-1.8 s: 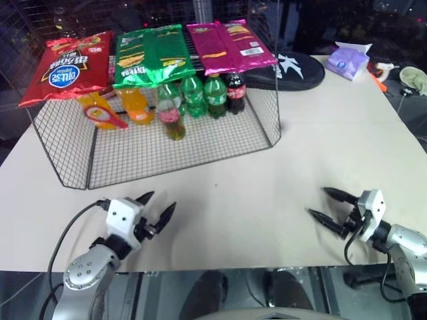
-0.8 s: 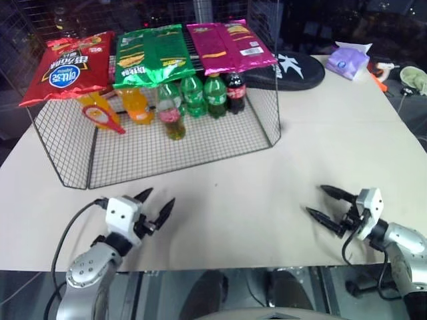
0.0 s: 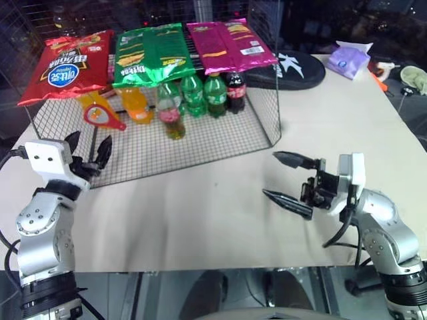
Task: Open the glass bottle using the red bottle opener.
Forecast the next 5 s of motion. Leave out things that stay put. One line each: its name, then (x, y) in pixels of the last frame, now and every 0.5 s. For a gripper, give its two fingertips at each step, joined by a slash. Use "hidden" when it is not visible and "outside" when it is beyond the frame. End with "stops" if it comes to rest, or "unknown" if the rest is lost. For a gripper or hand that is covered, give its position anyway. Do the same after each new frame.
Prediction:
red bottle opener: (103, 117) (99, 120) (95, 120) (96, 120) (98, 121) (95, 118) (92, 126) (168, 142) (209, 144) (221, 146) (220, 147)
left gripper: (80, 131)/(111, 135) (72, 119)/(103, 124) (74, 116)/(105, 120) (77, 111)/(105, 116) (78, 109)/(104, 114) (75, 106)/(102, 111) (69, 115)/(99, 119) (152, 131)/(174, 136) (196, 132)/(214, 140) (209, 133)/(226, 141) (209, 134)/(227, 142)
right gripper: (273, 153)/(262, 190) (268, 142)/(254, 179) (269, 146)/(255, 182) (269, 149)/(254, 184) (268, 150)/(252, 186) (268, 153)/(253, 188) (265, 153)/(250, 187) (243, 152)/(227, 183) (235, 154)/(217, 180) (230, 157)/(220, 170) (229, 158)/(223, 164)

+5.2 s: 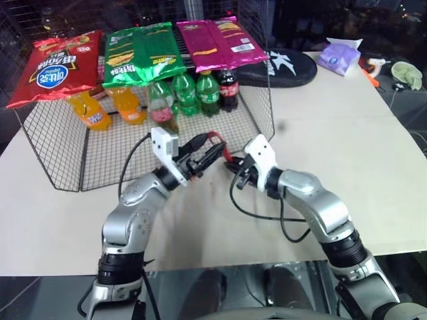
red bottle opener: (220, 147) (262, 133) (292, 119) (285, 120) (273, 131) (271, 133) (287, 136) (287, 131) (286, 132) (284, 133) (280, 133)
glass bottle with red label: (163, 113) (163, 113) (163, 113) (159, 114) (158, 114) (163, 117) (197, 151) (202, 163) (205, 162) stops
red metal bottle cap: hidden hidden hidden hidden hidden (151, 87) (186, 119) (190, 138) (197, 136) stops
left gripper: (208, 134)/(226, 142) (179, 127)/(205, 136) (134, 107)/(167, 113) (142, 107)/(173, 111) (146, 108)/(172, 112) (152, 115)/(177, 117) (189, 146)/(213, 155) (191, 157)/(217, 168) (195, 154)/(222, 171) (194, 144)/(221, 164) (194, 135)/(220, 156)
right gripper: (229, 157)/(223, 163) (266, 144)/(262, 149) (294, 131)/(287, 134) (289, 131)/(281, 135) (280, 138)/(273, 143) (278, 140)/(271, 145) (294, 142)/(287, 147) (294, 137)/(287, 141) (292, 138)/(286, 142) (290, 138)/(284, 143) (287, 139)/(281, 143)

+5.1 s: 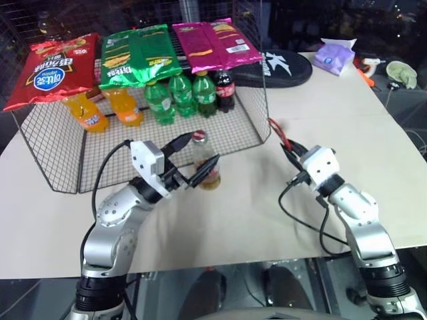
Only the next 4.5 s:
red bottle opener: (280, 133) (262, 135) (241, 135) (221, 136) (214, 136) (214, 134) (214, 127) (225, 111) (250, 102) (271, 100)
red metal bottle cap: (199, 136) (203, 135) (206, 134) (204, 135) (204, 134) (205, 133) (208, 127) (193, 129) (171, 145) (171, 145)
left gripper: (193, 133)/(220, 155) (197, 133)/(218, 148) (200, 135)/(217, 143) (199, 136)/(215, 145) (198, 135)/(214, 143) (198, 135)/(214, 142) (200, 134)/(215, 142) (201, 134)/(217, 143) (198, 137)/(216, 149) (195, 145)/(213, 160)
right gripper: (286, 139)/(280, 143) (270, 137)/(265, 143) (251, 135)/(247, 142) (233, 134)/(230, 142) (224, 135)/(221, 144) (225, 130)/(224, 140) (227, 114)/(230, 127) (238, 101)/(239, 114) (261, 101)/(258, 111) (278, 104)/(273, 110)

